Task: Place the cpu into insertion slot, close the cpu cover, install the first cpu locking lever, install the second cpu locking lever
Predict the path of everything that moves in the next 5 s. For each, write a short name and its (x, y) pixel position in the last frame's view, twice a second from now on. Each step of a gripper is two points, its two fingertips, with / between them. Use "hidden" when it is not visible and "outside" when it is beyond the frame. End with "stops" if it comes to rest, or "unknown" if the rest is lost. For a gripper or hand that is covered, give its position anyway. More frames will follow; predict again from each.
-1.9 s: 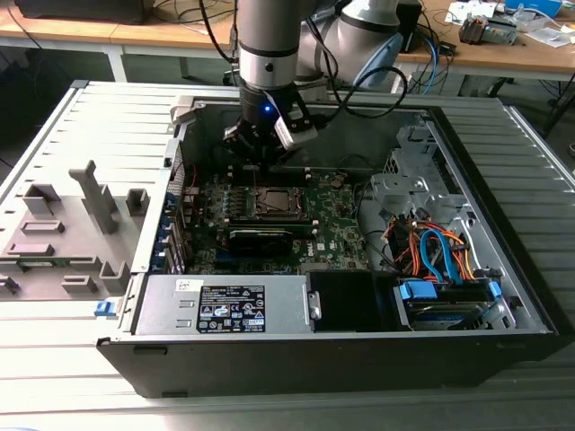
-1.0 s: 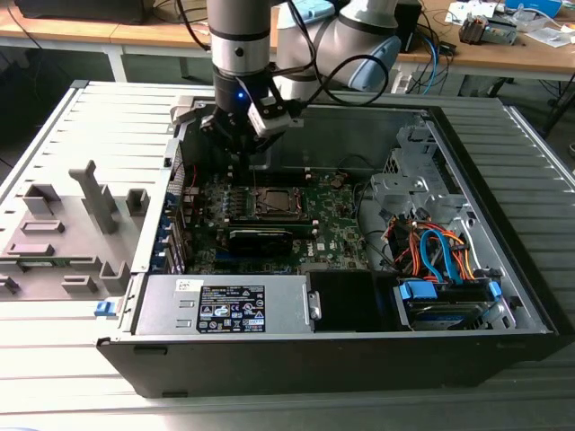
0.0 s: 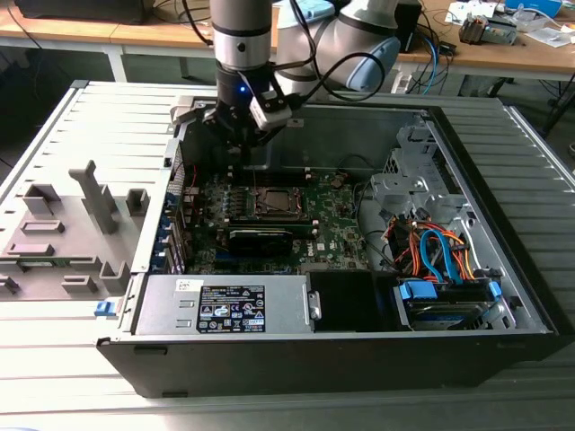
metal CPU locking lever: (255, 179) (255, 179) (255, 179) (256, 178) (256, 178) (256, 178) (256, 178) (261, 178) (266, 178) (270, 178) (272, 179)
gripper: (246, 163)/(245, 163) (248, 164)/(248, 164) (248, 164)/(248, 164) (249, 164)/(249, 164) (250, 164)/(250, 164) (251, 164)/(251, 164) (252, 164)/(252, 164) (253, 164)/(253, 164) (255, 164)/(254, 164) stops

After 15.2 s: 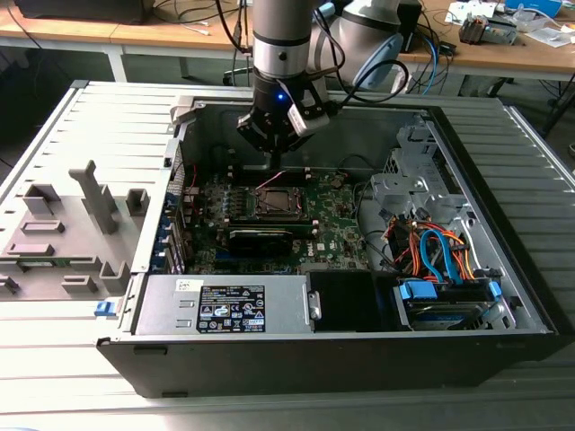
gripper: (275, 168)/(275, 168) (275, 169)/(275, 169) (275, 170)/(275, 170) (272, 169)/(272, 169) (271, 172)/(271, 172) (271, 174)/(271, 174) (273, 176)/(272, 176) (275, 178)/(275, 178) (278, 182)/(278, 182) (280, 184)/(279, 184) (281, 185)/(281, 186)

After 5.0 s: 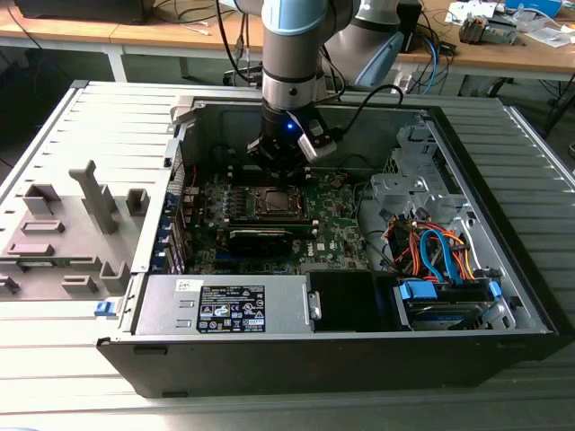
gripper: (281, 185)/(281, 186) (283, 187)/(283, 187) (285, 188)/(284, 188) (286, 189)/(285, 189) (286, 188)/(285, 188) (286, 183)/(286, 183) (287, 184)/(287, 184) (287, 190)/(287, 190) stops

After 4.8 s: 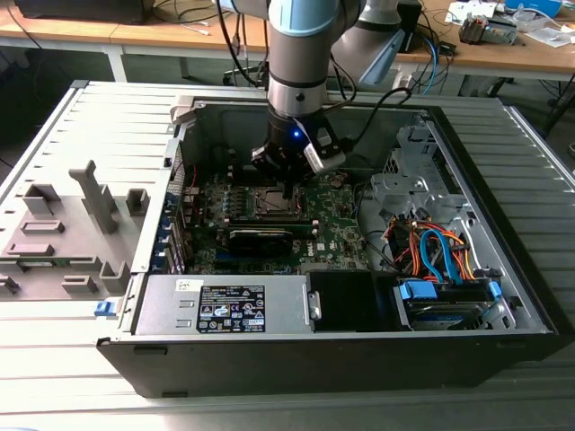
gripper: (288, 196)/(287, 196) (288, 191)/(288, 191) (289, 186)/(289, 186) (289, 184)/(289, 184) (289, 184)/(289, 184) (289, 184)/(289, 184) (289, 185)/(289, 185) (290, 189)/(289, 189) (292, 195)/(291, 195) (294, 204)/(293, 204) (294, 205)/(293, 205)

